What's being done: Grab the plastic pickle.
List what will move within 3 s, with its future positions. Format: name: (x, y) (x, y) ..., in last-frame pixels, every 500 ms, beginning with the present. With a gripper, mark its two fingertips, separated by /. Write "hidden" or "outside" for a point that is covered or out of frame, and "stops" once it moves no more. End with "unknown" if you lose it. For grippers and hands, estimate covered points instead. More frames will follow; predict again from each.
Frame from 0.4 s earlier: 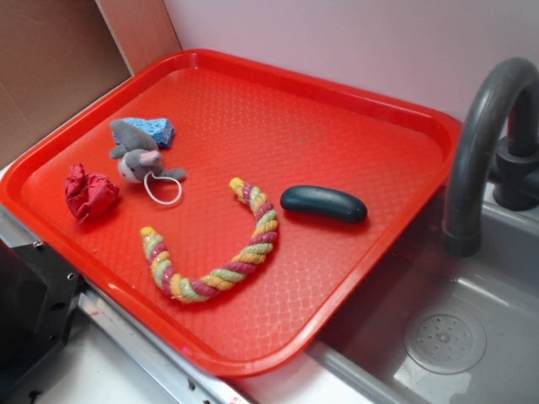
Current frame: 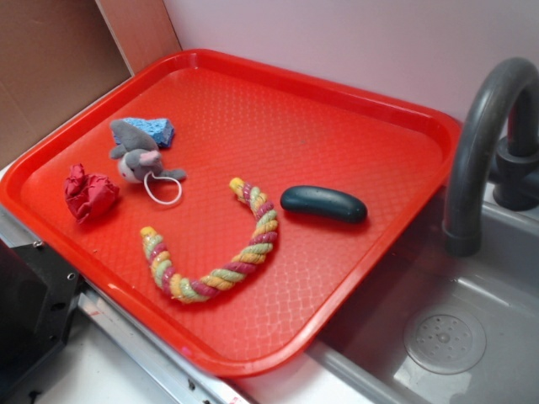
robot's right gripper: outside outside/(30, 6) (180, 19)/(180, 70) (264, 84)/(251, 135) (317, 145)/(300, 196) (331, 178)/(312, 231) (339, 193)/(321, 242)

